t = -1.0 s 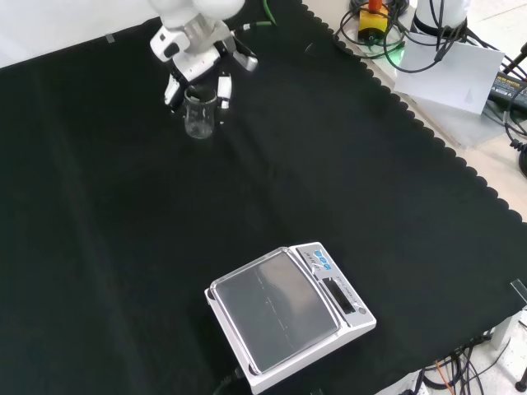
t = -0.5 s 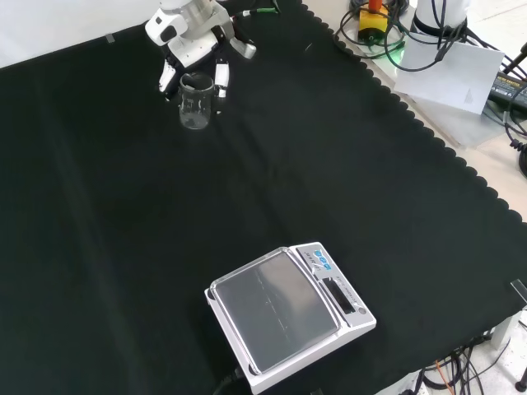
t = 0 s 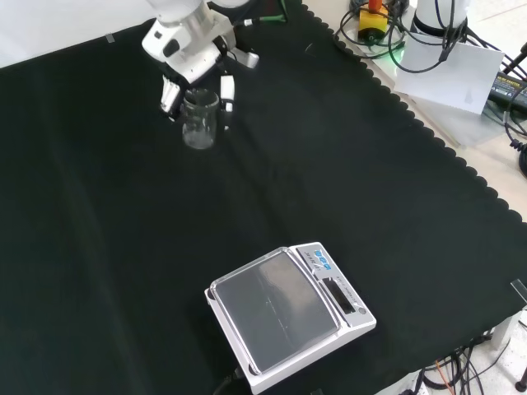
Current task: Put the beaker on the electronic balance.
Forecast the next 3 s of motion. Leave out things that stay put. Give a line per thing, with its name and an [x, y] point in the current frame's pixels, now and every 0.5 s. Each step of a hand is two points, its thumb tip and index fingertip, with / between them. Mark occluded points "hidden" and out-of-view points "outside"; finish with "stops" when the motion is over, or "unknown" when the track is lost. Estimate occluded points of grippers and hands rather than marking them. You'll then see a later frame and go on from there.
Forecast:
clear glass beaker: [200, 118] [218, 158] [238, 207] [259, 252] [274, 278] stops
five-fingered robot hand: [224, 125]/[179, 118] [245, 162]/[195, 161] [266, 207]/[219, 216] [286, 248]/[241, 266] [301, 272]/[256, 296] [306, 271]/[249, 305] [317, 263]/[248, 308]

